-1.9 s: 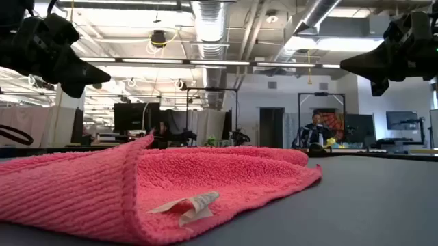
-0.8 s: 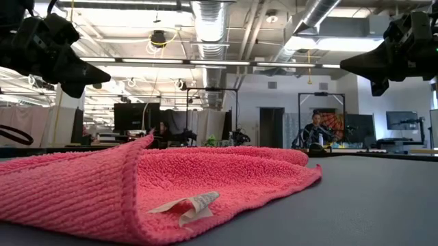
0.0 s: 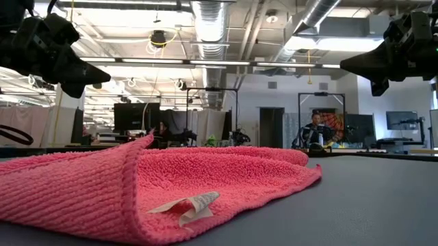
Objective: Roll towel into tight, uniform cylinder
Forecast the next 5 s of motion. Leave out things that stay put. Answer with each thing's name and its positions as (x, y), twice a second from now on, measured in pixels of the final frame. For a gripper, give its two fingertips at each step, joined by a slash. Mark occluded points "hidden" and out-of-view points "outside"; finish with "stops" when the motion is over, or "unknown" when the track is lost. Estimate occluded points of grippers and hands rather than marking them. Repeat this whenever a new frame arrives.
pink towel: (142, 187) (142, 187) (142, 187) (142, 187) (142, 187) (142, 187) (142, 188) (141, 188) (152, 174) (144, 166) (141, 166)
robot's left gripper: (109, 78)/(109, 78) (110, 77)/(110, 77) (111, 76)/(111, 76) (119, 59)/(119, 59) (130, 77)/(130, 77) (119, 123)/(118, 123) (113, 144)/(96, 142) (98, 163)/(83, 165) (107, 143)/(106, 143) (107, 121)/(107, 121) (103, 127)/(103, 127)
robot's right gripper: (345, 79)/(344, 81) (345, 79)/(344, 81) (347, 55)/(347, 57) (331, 26)/(330, 29) outside (190, 62)/(189, 67) (95, 72)/(109, 106) (29, 172)/(57, 192) (219, 93)/(219, 93) (252, 116)/(252, 116) (203, 126)/(205, 129)

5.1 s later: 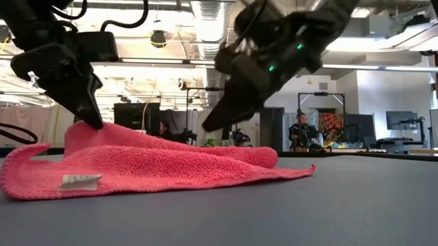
pink towel: (141, 166) (141, 167) (147, 161) (179, 107) (197, 83) (184, 137) (179, 150) (168, 153) (161, 157) (157, 160) (154, 164)
robot's left gripper: (103, 127)/(103, 127) (97, 129)/(97, 129) (100, 140)/(100, 140) (150, 51)/(150, 51) (147, 26)/(147, 26) outside outside (88, 134)/(88, 134) (119, 135)/(119, 135) (104, 118)/(99, 125) (73, 162)/(57, 172)
robot's right gripper: (199, 136)/(201, 139) (201, 177)/(205, 176) (207, 154)/(207, 154) (231, 44)/(231, 44) (249, 14)/(249, 14) (263, 198)/(263, 197) (272, 149)/(271, 149) (236, 150)/(236, 150) (237, 154)/(237, 153) (245, 159)/(247, 153) (255, 197)/(255, 190)

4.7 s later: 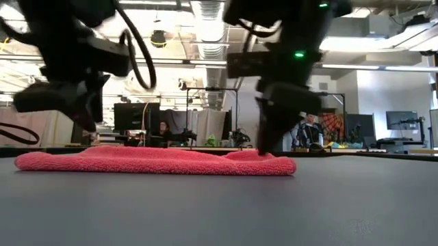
pink towel: (155, 162) (153, 166) (150, 169) (124, 170) (91, 172) (94, 182) (98, 179) (107, 174) (112, 172) stops
robot's left gripper: (101, 124)/(94, 133) (72, 156)/(59, 166) (97, 110)/(91, 115) (81, 159)/(70, 164) (107, 151)/(103, 157) (115, 138)/(107, 139) (105, 131)/(79, 120) (110, 185)/(83, 185) (141, 51)/(135, 47) (155, 115)/(155, 115) (162, 133)/(162, 133)
robot's right gripper: (259, 171)/(258, 163) (267, 200)/(262, 201) (201, 136)/(200, 135) (170, 158)/(171, 157) (145, 181)/(147, 181) (175, 151)/(177, 149) (196, 174)/(198, 172) (204, 171)/(207, 168) (205, 143)/(207, 140) (188, 107)/(190, 109) (144, 151)/(149, 150)

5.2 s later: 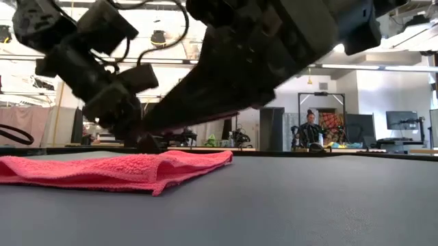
pink towel: (114, 172) (117, 173) (118, 174) (120, 173) (120, 173) (124, 172) (131, 169) (135, 168) (139, 167) stops
robot's left gripper: (159, 154)/(159, 154) (157, 172)/(157, 172) (156, 173)/(156, 173) (176, 147)/(176, 147) (179, 149)/(179, 149) (184, 145)/(184, 145) (164, 173)/(164, 173) (143, 156)/(143, 156) (135, 110)/(133, 108) (86, 86)/(62, 77) (71, 164)/(37, 175)
robot's right gripper: (133, 140)/(138, 141) (132, 205)/(136, 202) (145, 201)/(148, 199) (155, 112)/(157, 114) (176, 153)/(179, 153) (176, 153)/(179, 153) (191, 153)/(192, 153) (223, 129)/(222, 130) (225, 135)/(223, 134) (198, 165)/(196, 158) (192, 190)/(188, 167)

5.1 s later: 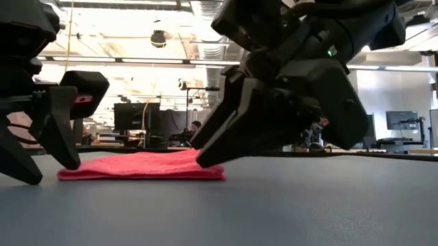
pink towel: (142, 165) (142, 165) (138, 167) (133, 165) (135, 165) (146, 159) (147, 159) (152, 162) (151, 166) stops
robot's left gripper: (75, 165)/(43, 177) (78, 173)/(50, 184) (52, 199)/(51, 200) outside outside (74, 105)/(74, 105) (108, 110)/(108, 110) (134, 141)/(134, 141) (119, 170)/(119, 170) (116, 173)/(116, 173) (118, 176)/(118, 176)
robot's right gripper: (190, 185)/(188, 164) (203, 199)/(201, 182) (210, 237)/(210, 233) (209, 183)/(210, 184) (201, 175)/(202, 176) (211, 183)/(211, 184) (210, 183)/(211, 184) (214, 186)/(214, 186) (211, 183)/(215, 188) (212, 165)/(220, 180) (213, 149)/(208, 142)

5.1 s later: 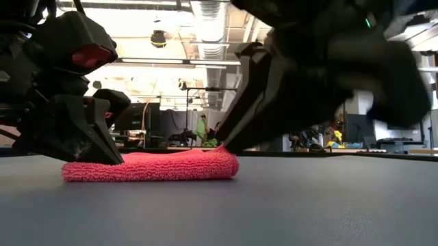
pink towel: (151, 166) (151, 166) (151, 167) (151, 167) (143, 168) (139, 168) (138, 167) (136, 164) (135, 162) stops
robot's left gripper: (118, 176)/(118, 176) (116, 178)/(116, 178) (116, 178)/(116, 178) (108, 186)/(108, 186) (89, 195)/(89, 195) (78, 201)/(78, 201) (72, 203)/(71, 203) (74, 140)/(62, 140) (67, 111)/(36, 111) (84, 120)/(38, 129) (85, 139)/(40, 151)
robot's right gripper: (216, 171)/(210, 155) (208, 177)/(206, 163) (218, 194)/(215, 180) (216, 208)/(215, 203) (204, 192)/(204, 192) (198, 177)/(198, 178) (203, 196)/(203, 196) (205, 201)/(205, 201) stops

